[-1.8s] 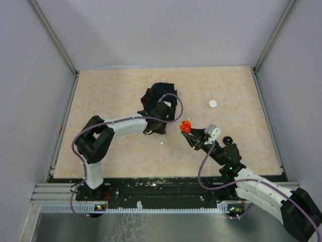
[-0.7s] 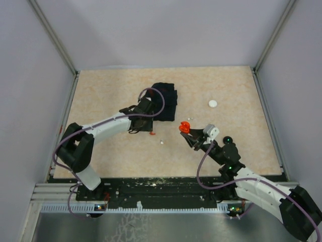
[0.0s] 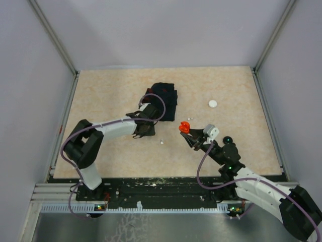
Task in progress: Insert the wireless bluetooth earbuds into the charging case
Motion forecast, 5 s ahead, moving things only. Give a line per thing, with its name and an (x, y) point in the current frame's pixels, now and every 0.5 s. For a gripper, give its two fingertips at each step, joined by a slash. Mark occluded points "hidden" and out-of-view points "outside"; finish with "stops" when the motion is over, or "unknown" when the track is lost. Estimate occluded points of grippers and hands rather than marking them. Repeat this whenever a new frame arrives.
robot's left gripper: (147, 134)/(152, 133) (148, 132)/(153, 132) (149, 131)/(154, 131) (150, 130)/(156, 130) (154, 126)/(161, 127) (155, 130)/(161, 131) (156, 133)/(162, 135) (154, 132)/(159, 133) (149, 131)/(154, 132) stops

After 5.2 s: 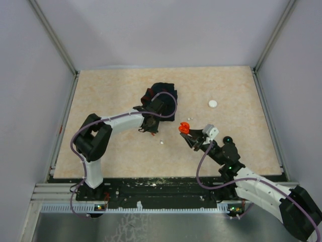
orange charging case: (184, 128) (184, 128) (184, 128) (182, 127) (180, 125) (178, 121) (177, 117) stops
orange earbud: (153, 134) (153, 134) (153, 134) hidden hidden hidden (171, 111) (173, 112) (175, 113) (176, 114) (175, 116)
robot's left gripper: (151, 131)/(154, 132) (150, 132)/(154, 133) (151, 132)/(153, 132) (150, 124)/(152, 125) (157, 112)/(159, 114) (162, 110)/(164, 111) (169, 109)/(171, 111) (173, 110)/(175, 112) (174, 112)/(176, 114) (175, 113)/(177, 115) (174, 114)/(178, 118)
robot's right gripper: (181, 132)/(184, 129) (181, 132)/(184, 129) (181, 132)/(184, 129) (180, 133)/(183, 130) (177, 129)/(180, 126) (174, 124)/(176, 120) (173, 121)/(176, 118) stops

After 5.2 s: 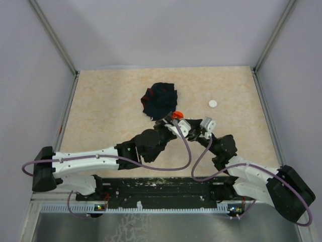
orange charging case: (178, 116) (179, 118) (181, 120) (182, 122) stops
orange earbud: (174, 116) (160, 129) (146, 141) stops
robot's left gripper: (173, 113)/(178, 118) (171, 113)/(177, 119) (147, 111)/(155, 114) (137, 130)/(145, 131) (139, 137)/(147, 137) (142, 139)/(149, 139) (143, 139)/(149, 139) (143, 140)/(148, 140) (144, 140)/(149, 140) stops
robot's right gripper: (174, 121)/(176, 118) (174, 121)/(176, 117) (177, 124)/(180, 120) (179, 126)/(182, 123) stops

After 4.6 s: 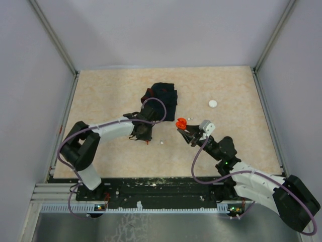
orange charging case: (181, 124) (181, 124) (180, 123) (177, 121) (173, 118) (171, 116) (172, 116) stops
robot's left gripper: (145, 140)/(149, 140) (146, 140)/(148, 140) (145, 137)/(147, 137) (145, 119)/(147, 119) (157, 107)/(159, 108) (164, 109)/(166, 110) (167, 109)/(169, 110) (168, 110)/(170, 111) (170, 111)/(172, 112) (170, 111)/(175, 113) (165, 109)/(174, 114)
robot's right gripper: (178, 128)/(181, 125) (178, 128)/(181, 125) (177, 128)/(180, 125) (172, 127)/(174, 124) (168, 122)/(170, 118) (168, 120)/(170, 117) stops

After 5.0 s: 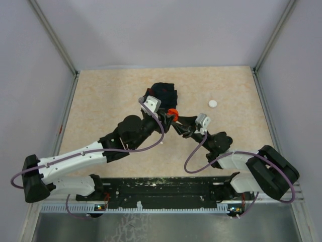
orange charging case: (173, 114) (171, 119) (168, 120) (165, 120) (165, 122) (172, 124) (200, 133) hidden (218, 142) stops
robot's left gripper: (165, 109)/(174, 114) (160, 106)/(171, 116) (164, 113)/(171, 123) (168, 118)/(172, 127) (165, 114)/(169, 124) (132, 106)/(148, 111) (114, 109)/(132, 112) (110, 109)/(128, 111) stops
robot's right gripper: (169, 119)/(171, 115) (167, 122)/(169, 119) (164, 126)/(166, 122) (162, 126)/(163, 122) (161, 126)/(162, 123) (170, 128)/(172, 126) (197, 134)/(200, 135) (213, 141)/(216, 144) (213, 139)/(223, 147) (211, 122)/(223, 126) (207, 105)/(220, 109)

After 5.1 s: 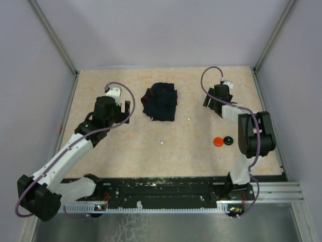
white charging case: hidden hidden (213, 104) (211, 106) hidden (170, 115) (161, 117) (158, 116) (157, 116) (154, 118) (151, 118)
robot's left gripper: (109, 110)/(127, 112) (109, 110)/(127, 112) (109, 110)/(127, 112) (112, 110)/(129, 113) (123, 111)/(138, 114) (140, 114)/(151, 117) (151, 117)/(157, 119) (154, 118)/(158, 120) (157, 119)/(158, 120) (152, 120)/(153, 121) (149, 121)/(150, 123)
robot's right gripper: (207, 103)/(219, 107) (206, 102)/(217, 105) (207, 103)/(216, 105) (202, 110)/(210, 110) (183, 111)/(191, 107) (168, 122)/(173, 114) (158, 123)/(162, 114) (155, 121)/(159, 112) (154, 121)/(159, 112) (156, 127)/(162, 112) (157, 127)/(161, 112)

